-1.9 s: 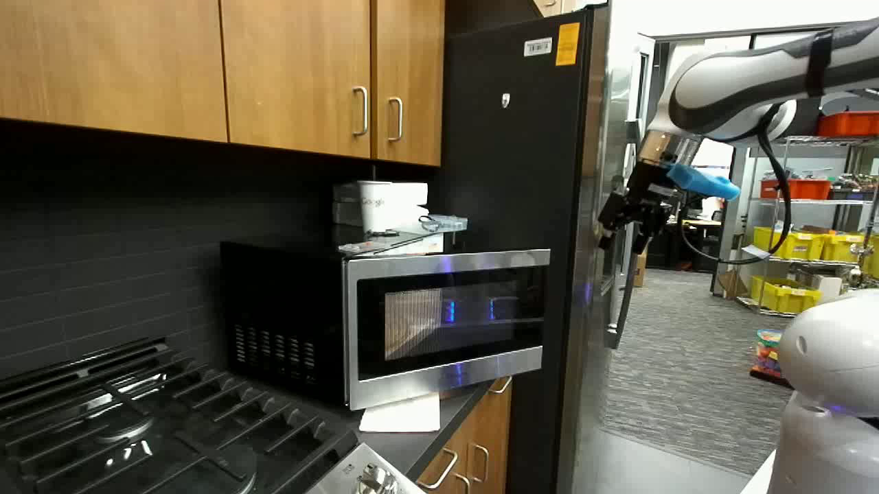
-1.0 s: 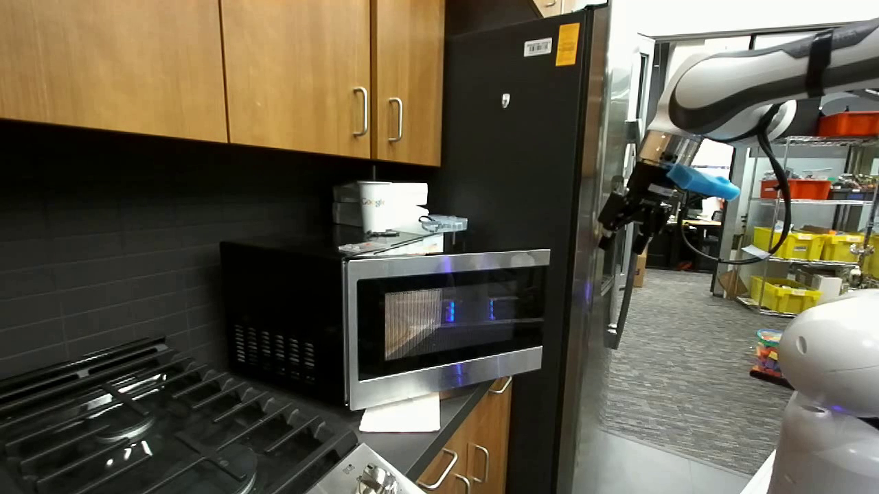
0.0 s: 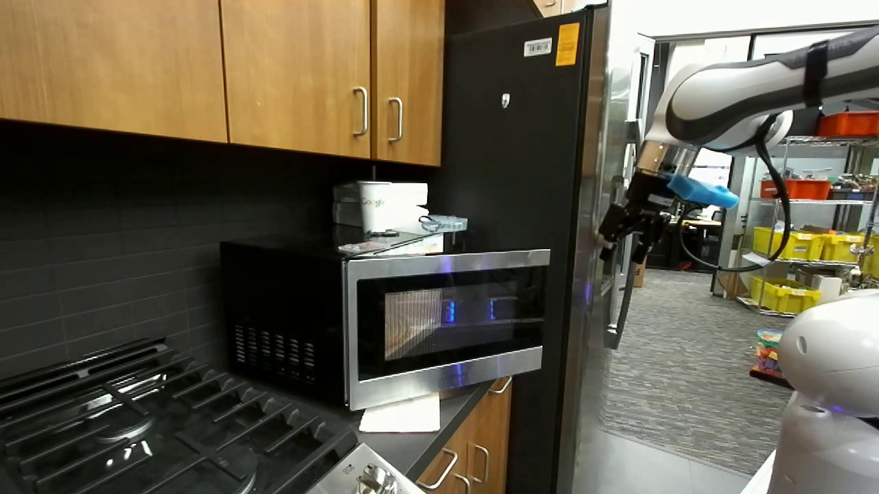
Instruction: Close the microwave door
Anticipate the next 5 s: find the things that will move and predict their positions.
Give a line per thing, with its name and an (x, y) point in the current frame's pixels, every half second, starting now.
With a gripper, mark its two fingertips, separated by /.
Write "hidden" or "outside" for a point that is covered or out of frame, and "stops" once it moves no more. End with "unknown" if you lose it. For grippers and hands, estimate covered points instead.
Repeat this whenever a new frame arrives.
gripper: (634, 261)/(605, 259) (618, 272)/(586, 265) (545, 255)/(509, 233) (511, 287)/(471, 266) (518, 308)/(476, 293) (522, 325)/(499, 319) (521, 311)/(521, 311) (522, 288)/(522, 288) (526, 274)/(526, 274) (518, 273)/(518, 273) (498, 267)/(497, 267)

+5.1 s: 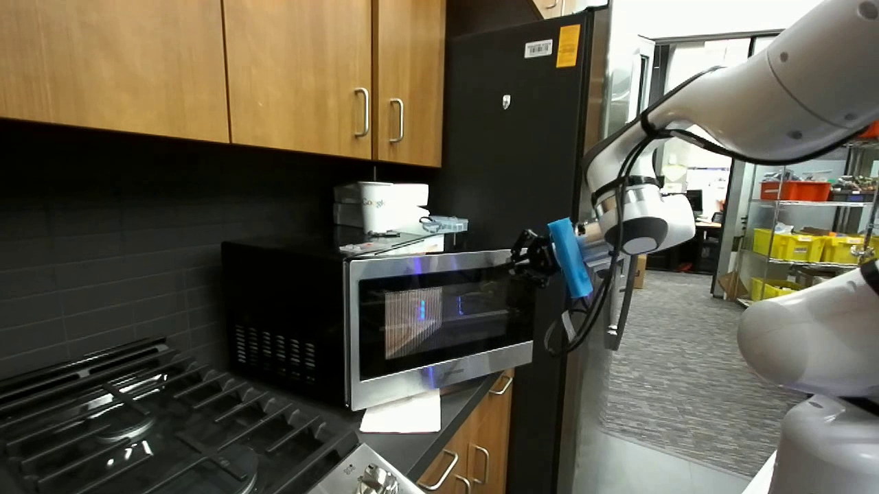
microwave door: (441, 320) (438, 319) (436, 318) (428, 316) (420, 313) (412, 309) (407, 307) (403, 307) (398, 307) stops
gripper: (497, 269)/(497, 269) (495, 280)/(495, 279) (492, 276)/(492, 276) (489, 263)/(489, 263) (468, 260)/(468, 260) (448, 251)/(448, 251) (437, 249)/(437, 249) (433, 249)/(433, 249) (421, 253)/(421, 253) (430, 298)/(429, 298) (472, 326)/(472, 326)

